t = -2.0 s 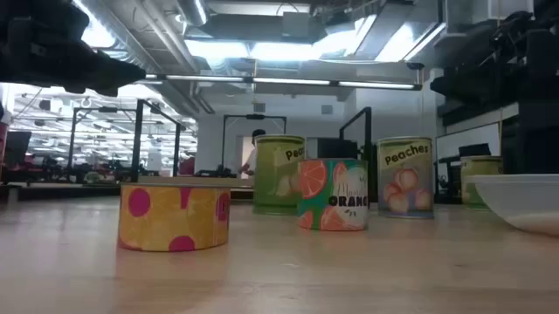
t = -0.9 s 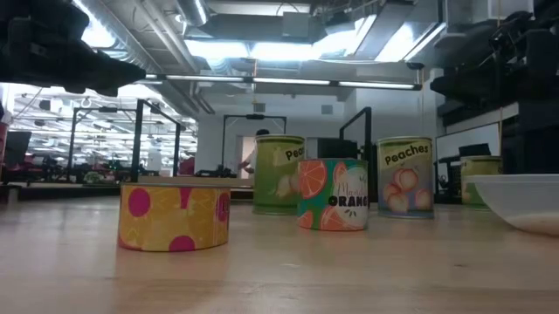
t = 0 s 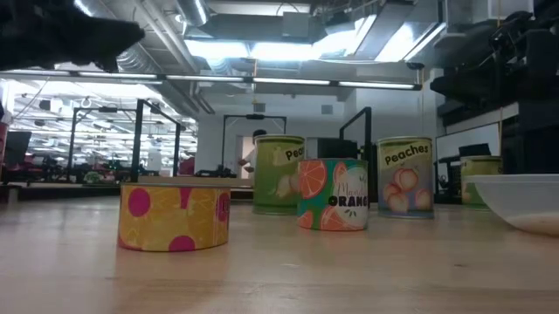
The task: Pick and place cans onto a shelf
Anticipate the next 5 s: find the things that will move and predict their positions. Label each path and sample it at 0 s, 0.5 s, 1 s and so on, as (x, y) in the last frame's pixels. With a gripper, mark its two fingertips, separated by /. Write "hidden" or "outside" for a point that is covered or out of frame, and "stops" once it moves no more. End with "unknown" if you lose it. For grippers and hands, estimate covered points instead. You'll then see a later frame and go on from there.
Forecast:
robot's left gripper: (143, 31)/(139, 27) outside outside outside outside (269, 23)/(279, 6) (266, 83)/(279, 69) (265, 127)/(280, 116) (250, 151)/(265, 144) (256, 151)/(265, 147) (260, 150)/(261, 149)

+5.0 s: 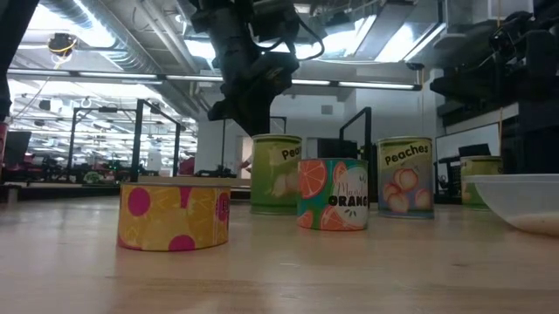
green pears can: (277, 174) (273, 158) (280, 91) (237, 99) (215, 117) (206, 137) (199, 154) stops
robot's left gripper: (260, 150)/(261, 149) (270, 126)/(270, 126) (276, 68)/(276, 68) (233, 83)/(233, 83) (219, 98)/(219, 98) (207, 129)/(207, 129) (203, 138)/(203, 138) (207, 139)/(206, 139) (207, 139)/(207, 138) (205, 140)/(205, 139) (212, 134)/(211, 133)

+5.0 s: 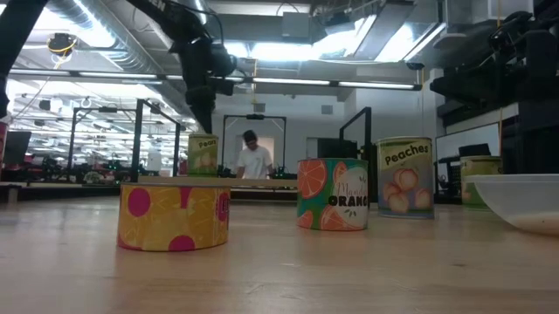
peaches can: (405, 178) (405, 178) (405, 178) (405, 178) (405, 178) (405, 178) (405, 178) (405, 178) (404, 177) (389, 151) (354, 86)
robot's left gripper: (212, 134)/(211, 133) (240, 113)/(240, 111) (272, 83)/(272, 80) (294, 45)/(292, 39) outside outside outside outside outside outside (183, 3)/outside
robot's right gripper: (433, 84)/(430, 87) (433, 69)/(430, 73) (447, 7)/(443, 13) outside/(422, 1) (397, 30)/(396, 38) (395, 76)/(393, 83) (398, 124)/(398, 128) (401, 147)/(401, 150) (400, 150)/(400, 151) (400, 149)/(400, 149) (371, 101)/(371, 101)

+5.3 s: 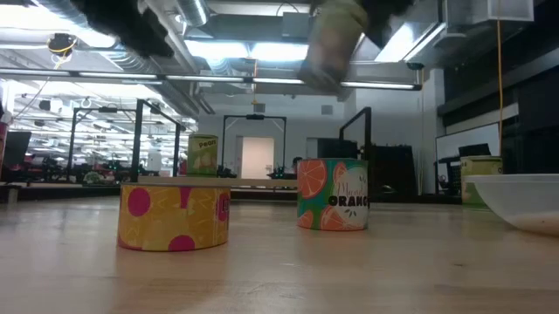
peaches can: (333, 47) (299, 79) (264, 110) (253, 132) (254, 145) (253, 152) (253, 154) stops
robot's left gripper: (174, 54)/(169, 49) (185, 70)/(180, 65) stops
robot's right gripper: (339, 31)/(339, 31) (288, 14)/(288, 14) (257, 78)/(257, 78) (262, 117)/(262, 117) (261, 127)/(261, 127) (260, 136)/(260, 136) (260, 136)/(260, 136) (256, 133)/(257, 133) stops

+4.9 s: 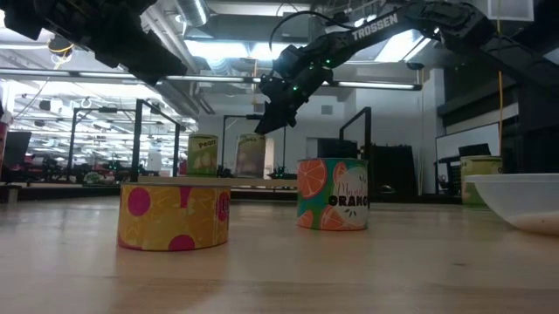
robot's right gripper: (255, 132)/(257, 133) (255, 132)/(257, 134) (255, 133)/(257, 134) (253, 140)/(255, 142) (254, 139)/(257, 140) (276, 91)/(278, 94) (343, 58)/(343, 63) (429, 84)/(429, 87) (484, 133)/(481, 132) (487, 147)/(485, 147) (489, 158)/(487, 157)

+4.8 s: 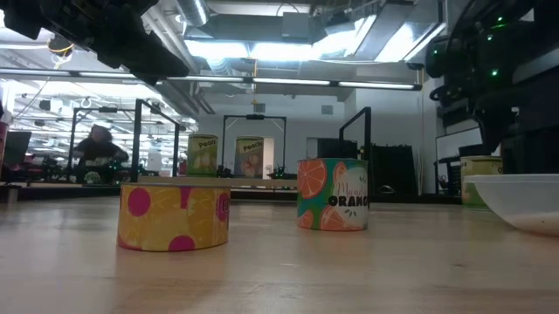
yellow-green can: (481, 183) (481, 183) (478, 183) (469, 181) (436, 146) (388, 91) (333, 72) (313, 114) (303, 137) (299, 147) (294, 155)
robot's right gripper: (491, 152)/(489, 151) (484, 163)/(482, 162) (482, 163)/(480, 162) (478, 162)/(478, 162) (445, 131)/(445, 131) (403, 63)/(403, 63) (340, 50)/(340, 50) (312, 95)/(312, 95) (302, 123)/(302, 123) (300, 128)/(300, 128) (296, 133)/(296, 133)

